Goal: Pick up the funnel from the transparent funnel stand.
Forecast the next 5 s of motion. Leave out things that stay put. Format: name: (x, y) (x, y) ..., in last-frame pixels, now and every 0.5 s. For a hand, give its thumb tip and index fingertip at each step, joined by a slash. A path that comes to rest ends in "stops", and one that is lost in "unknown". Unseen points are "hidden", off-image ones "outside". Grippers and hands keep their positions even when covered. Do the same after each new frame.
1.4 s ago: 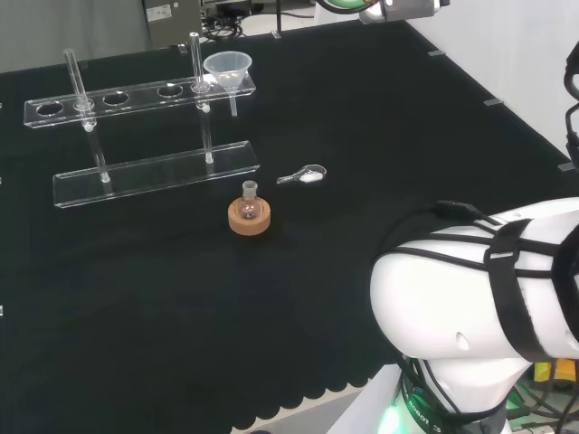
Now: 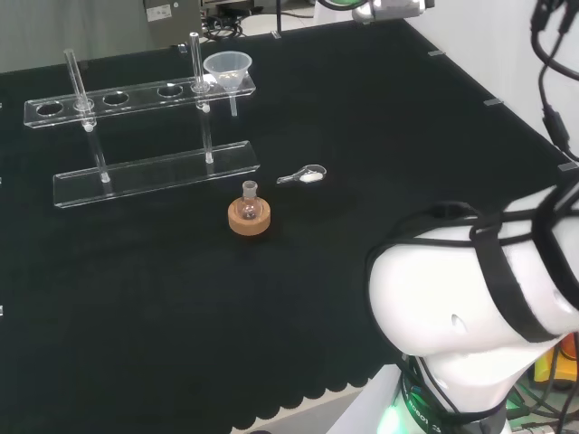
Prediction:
white robot hand: outside outside outside outside (238, 46)/(228, 17) (217, 63)/(214, 30) (211, 73)/(211, 37) (211, 79)/(212, 41) (216, 85)/(215, 47) (219, 90)/(217, 52) (219, 88)/(217, 52)

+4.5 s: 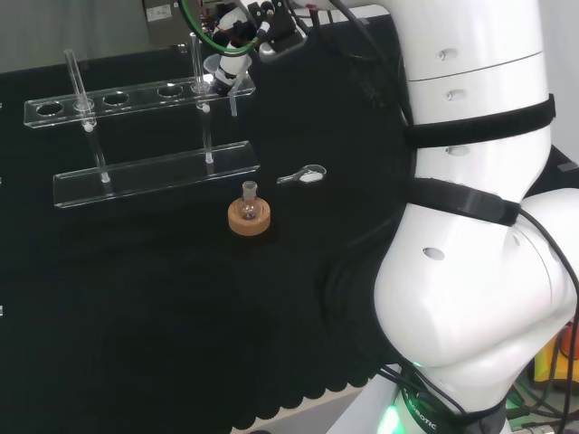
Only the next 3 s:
translucent plastic funnel: (229, 75) (229, 75) (229, 75) (229, 69) (228, 59) (235, 47) (244, 35)
white robot hand: (219, 90)/(217, 52) (219, 88)/(217, 52) (223, 92)/(219, 57) (226, 88)/(221, 55) (228, 79)/(223, 48) (235, 67)/(230, 37) (243, 54)/(238, 25)

